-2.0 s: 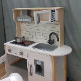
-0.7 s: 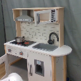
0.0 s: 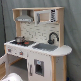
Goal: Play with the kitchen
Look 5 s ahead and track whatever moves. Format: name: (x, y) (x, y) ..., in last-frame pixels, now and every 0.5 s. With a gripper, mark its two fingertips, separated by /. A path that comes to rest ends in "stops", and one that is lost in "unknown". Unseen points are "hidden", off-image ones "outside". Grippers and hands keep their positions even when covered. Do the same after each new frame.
white oven door with window: (1, 70) (3, 71) (6, 72) (8, 72) (11, 71) (15, 70) (17, 69) (18, 69) stops
white robot gripper: outside (2, 63)/(2, 72) (5, 62)/(5, 71) (7, 62)/(7, 71) (11, 60)/(11, 69) (15, 58)/(15, 67) (17, 57)/(18, 66) (17, 57)/(18, 66) (16, 55)/(17, 64) (15, 52)/(17, 61) (14, 50)/(17, 58)

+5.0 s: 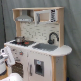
white robot gripper: (14, 50)/(17, 58) (15, 50)/(19, 57) (16, 50)/(20, 57) (18, 49)/(21, 57) (19, 50)/(22, 57) (20, 50)/(23, 58) (21, 50)/(23, 58) (21, 50)/(23, 57) (21, 51)/(22, 55) (20, 51)/(23, 55) (20, 51)/(23, 54)

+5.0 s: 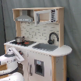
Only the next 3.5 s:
white robot gripper: (20, 51)/(23, 54) (20, 52)/(23, 54) (20, 52)/(23, 54) (19, 52)/(23, 53) (19, 52)/(23, 53) (18, 52)/(23, 53) (16, 52)/(22, 54) (14, 52)/(20, 55)

